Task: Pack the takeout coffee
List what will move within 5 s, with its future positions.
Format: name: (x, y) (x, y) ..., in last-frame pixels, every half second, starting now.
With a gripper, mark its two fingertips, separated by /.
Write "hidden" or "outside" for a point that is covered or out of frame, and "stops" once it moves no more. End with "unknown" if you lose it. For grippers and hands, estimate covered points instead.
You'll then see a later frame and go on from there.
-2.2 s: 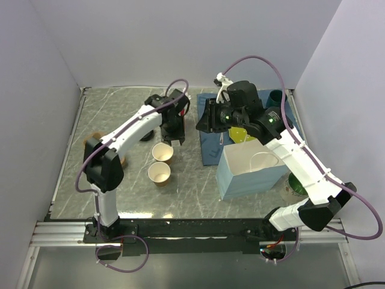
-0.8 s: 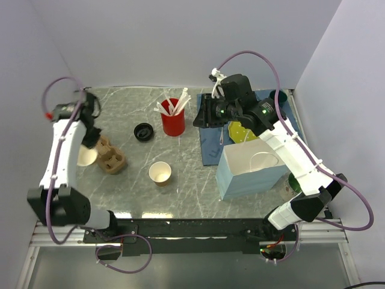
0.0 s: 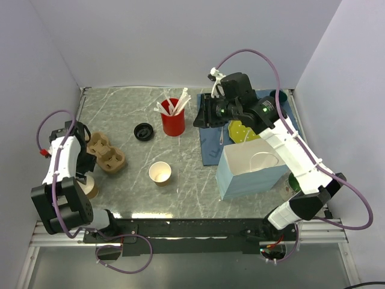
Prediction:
robot's left gripper: (84, 184)/(90, 172) (113, 132)/(126, 123) (131, 132)/(140, 127) (125, 132)/(131, 128) (131, 135)/(135, 133) (132, 134)/(135, 133) (134, 136)/(138, 134) (135, 133)/(136, 133) (135, 134)/(135, 134) (133, 130)/(133, 130) (134, 129)/(134, 129)
robot's right gripper: (194, 124)/(201, 123) (194, 123)/(201, 122) (200, 119)/(207, 118) (201, 119)/(208, 118) (198, 115)/(205, 114) (197, 115)/(204, 114) (195, 116)/(202, 115) (195, 114)/(202, 113) stops

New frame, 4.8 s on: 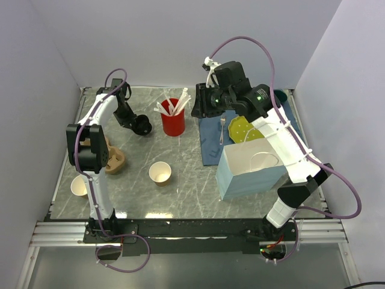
black plastic lid: (141, 124) (142, 126) (142, 128) (142, 130) (143, 131) (143, 132) (142, 132) (141, 132) (143, 131) stops
robot's left gripper: (133, 129)/(133, 129) (134, 131)/(134, 131) (132, 133)/(135, 131) (141, 128)/(147, 126) (133, 129)/(138, 127) (130, 130)/(135, 128) (131, 134)/(134, 133) (132, 133)/(133, 133) (132, 130)/(132, 130) (133, 131)/(136, 130) (134, 132)/(138, 130)

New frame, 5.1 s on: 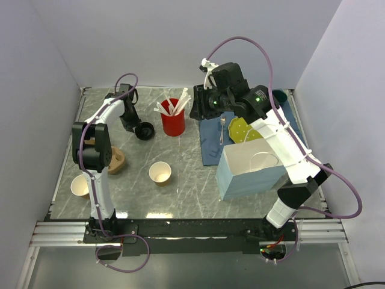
black plastic lid: (144, 131) (144, 131) (144, 131) (143, 130) (144, 125) (147, 117) (151, 114) (154, 111) stops
robot's left gripper: (134, 132)/(138, 130) (135, 132)/(137, 131) (135, 133)/(137, 132) (135, 133)/(135, 133) (134, 131)/(134, 131) (137, 131)/(137, 131) (155, 122)/(155, 122) (157, 121)/(157, 120) (156, 121)/(156, 120) (156, 122)/(156, 121) (157, 125)/(156, 119)
robot's right gripper: (190, 116)/(198, 114) (190, 115)/(198, 114) (190, 115)/(198, 114) (191, 115)/(198, 114) (190, 115)/(197, 113) (183, 119)/(189, 117) (176, 139)/(178, 134) (161, 132)/(163, 123) (160, 129)/(163, 120) (159, 126)/(162, 118) (156, 123)/(156, 123)

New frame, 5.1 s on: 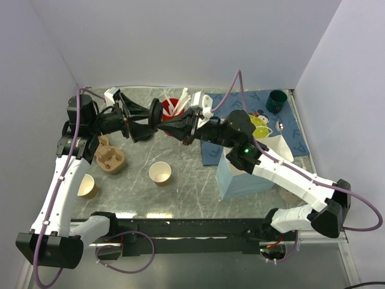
black plastic lid: (155, 113) (170, 128) (165, 152) (161, 171) stops
robot's left gripper: (156, 129)/(156, 115) (113, 138)/(126, 121) (92, 152)/(107, 135) (88, 156)/(104, 140) (92, 158)/(108, 142) (95, 157)/(111, 142) (117, 160)/(131, 149) (139, 175)/(147, 167) (141, 182)/(148, 175) stops
robot's right gripper: (157, 123)/(157, 123) (170, 134)/(170, 134) (161, 165)/(161, 165) (154, 170)/(154, 170) (154, 172)/(154, 172) (152, 174)/(154, 172) (158, 171)/(161, 169) (160, 165)/(161, 164) (161, 173)/(162, 172) stops

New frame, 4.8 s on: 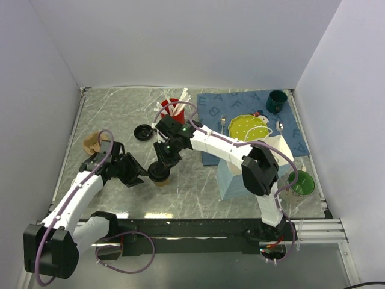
brown paper cup: (159, 173) (159, 173) (151, 173) (142, 173) (132, 173) (130, 173) (133, 179) (136, 188) (138, 196) (135, 204) (144, 190)
black plastic lid: (159, 172) (159, 172) (154, 169) (149, 167) (140, 166) (138, 166) (141, 173) (146, 184) (149, 194) (146, 202) (155, 188)
robot's left gripper: (142, 182)/(148, 175) (143, 182)/(149, 177) (146, 183)/(151, 178) (141, 169)/(151, 162) (131, 170)/(144, 163) (125, 164)/(139, 158) (130, 166)/(142, 160) (136, 167)/(141, 164) (116, 157)/(134, 147) (109, 152)/(127, 141) (109, 150)/(128, 140)
robot's right gripper: (161, 173)/(162, 172) (162, 173)/(163, 172) (163, 172)/(164, 172) (164, 166)/(165, 165) (162, 158)/(164, 158) (167, 151)/(169, 150) (171, 146)/(173, 146) (174, 145)/(176, 144) (151, 173)/(161, 170) (141, 201)/(151, 198) (140, 198)/(146, 197)

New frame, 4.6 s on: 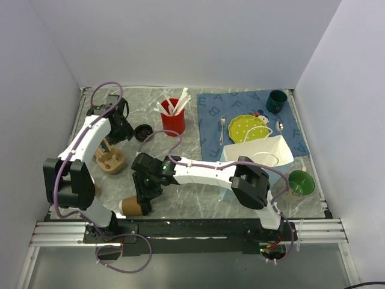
brown paper cup: (134, 206) (148, 185) (165, 163) (187, 138) stops
black plastic lid: (145, 205) (159, 182) (174, 159) (189, 131) (192, 133) (188, 133) stops
robot's left gripper: (109, 151)/(127, 140) (110, 149)/(129, 139) (113, 149)/(131, 138) (111, 151)/(130, 139) (110, 156)/(129, 143) (110, 155)/(128, 142) (114, 150)/(132, 138) (99, 146)/(114, 131) (101, 149)/(110, 138) (101, 155)/(111, 146) (99, 154)/(108, 146)
robot's right gripper: (139, 202)/(147, 200) (143, 196)/(148, 194) (177, 153)/(181, 150) (192, 139)/(195, 135) (188, 139)/(190, 135) (178, 145)/(184, 136) (179, 134)/(189, 127) (194, 154)/(204, 148) (203, 157)/(211, 150) (202, 156)/(210, 150) (200, 156)/(208, 149)

